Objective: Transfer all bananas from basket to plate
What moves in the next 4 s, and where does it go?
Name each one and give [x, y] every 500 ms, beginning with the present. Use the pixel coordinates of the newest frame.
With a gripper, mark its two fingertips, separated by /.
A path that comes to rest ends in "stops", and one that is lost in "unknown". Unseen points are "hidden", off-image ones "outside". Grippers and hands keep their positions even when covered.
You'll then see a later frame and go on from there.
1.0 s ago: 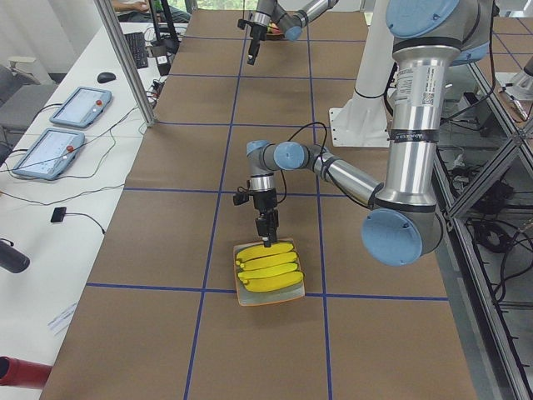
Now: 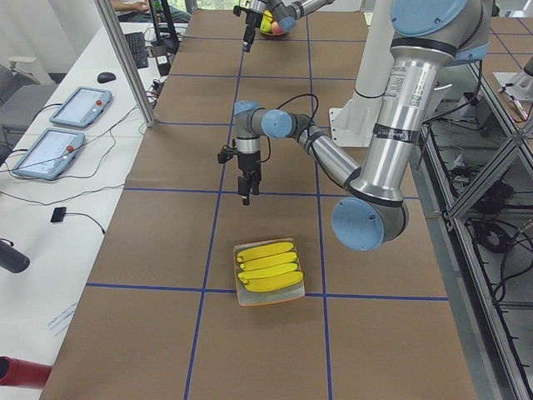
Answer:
robot's left gripper: [246, 205]/[255, 195] [228, 179]/[238, 166] [212, 183]/[224, 166] [193, 209]/[204, 186] [197, 231]/[207, 205] [207, 235]/[216, 209] [221, 233]/[228, 206] stops
robot's right gripper: [244, 51]/[247, 52] [242, 36]/[243, 34] [241, 21]/[241, 17] [243, 7]/[242, 1] [244, 4]/outside [244, 3]/outside [244, 3]/outside [247, 4]/outside [255, 4]/outside

